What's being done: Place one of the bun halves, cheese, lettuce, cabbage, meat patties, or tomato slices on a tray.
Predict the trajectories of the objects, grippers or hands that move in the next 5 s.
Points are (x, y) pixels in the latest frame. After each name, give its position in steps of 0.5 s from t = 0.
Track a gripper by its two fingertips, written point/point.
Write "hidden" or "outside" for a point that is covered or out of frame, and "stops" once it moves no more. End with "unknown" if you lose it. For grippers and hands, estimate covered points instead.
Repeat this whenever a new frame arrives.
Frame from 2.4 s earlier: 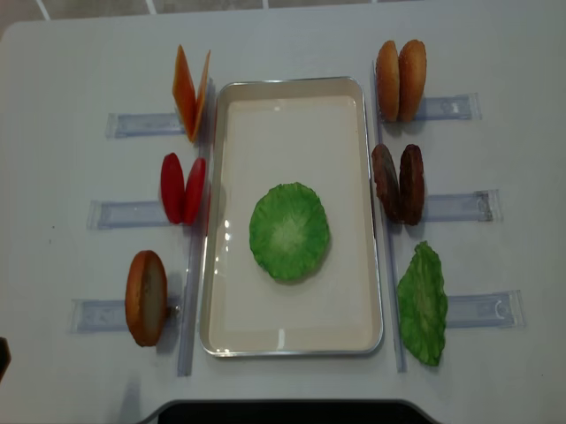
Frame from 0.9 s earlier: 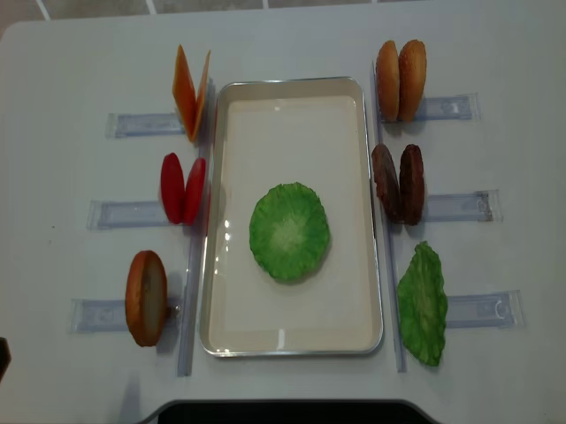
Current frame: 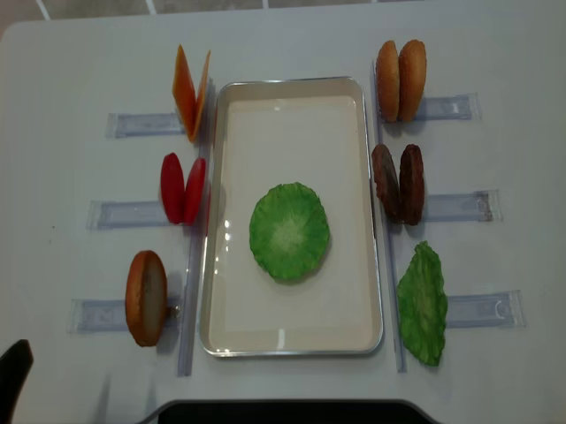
red tomato slice: (195, 191) (195, 191) (195, 191) (195, 191) (195, 191) (194, 191) (190, 190) (195, 173) (208, 157) (239, 165) (278, 180)
black gripper: (25, 341)/(0, 343) (76, 251)/(41, 254) (126, 161)/(82, 164) (150, 126)/(107, 130) (218, 155)/(175, 160) (218, 176)/(181, 180) (200, 191)/(183, 192) (199, 179)/(188, 180) (211, 164)/(201, 166) (242, 172)/(232, 175) (280, 187)/(271, 191)

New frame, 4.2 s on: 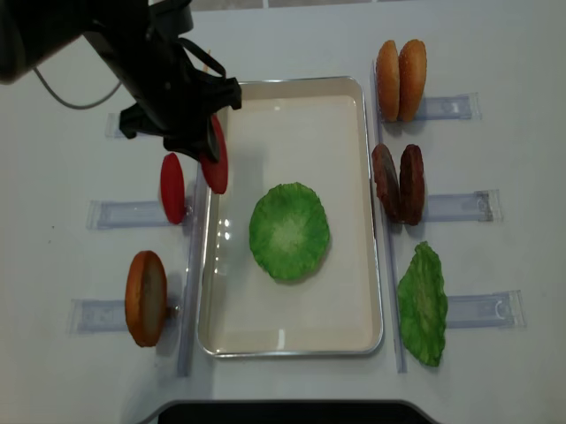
red tomato slice: (213, 154) (252, 170) (290, 185) (298, 193) (301, 201) (303, 209) (298, 220) (285, 234) stops
black gripper: (216, 161)/(206, 163) (254, 177)/(245, 180) (292, 193)/(283, 196) (299, 200)/(290, 204) (302, 208)/(293, 212) (304, 216)/(295, 220) (300, 223)/(286, 228) (283, 228)/(258, 231) (245, 187)/(209, 190) (206, 144)/(159, 147) (152, 140)/(96, 142)

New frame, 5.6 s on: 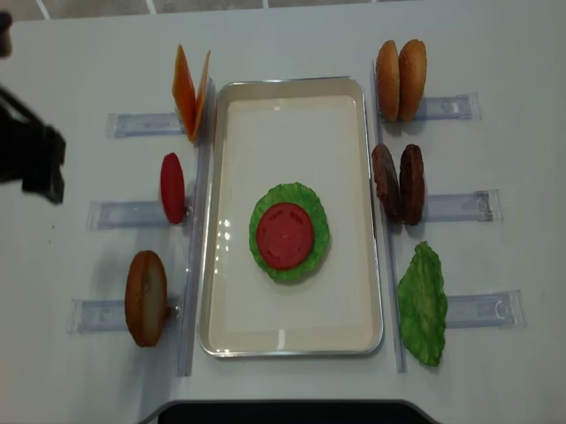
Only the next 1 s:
black gripper: (58, 203)/(0, 205) (43, 260)/(0, 262) (27, 317)/(0, 320)

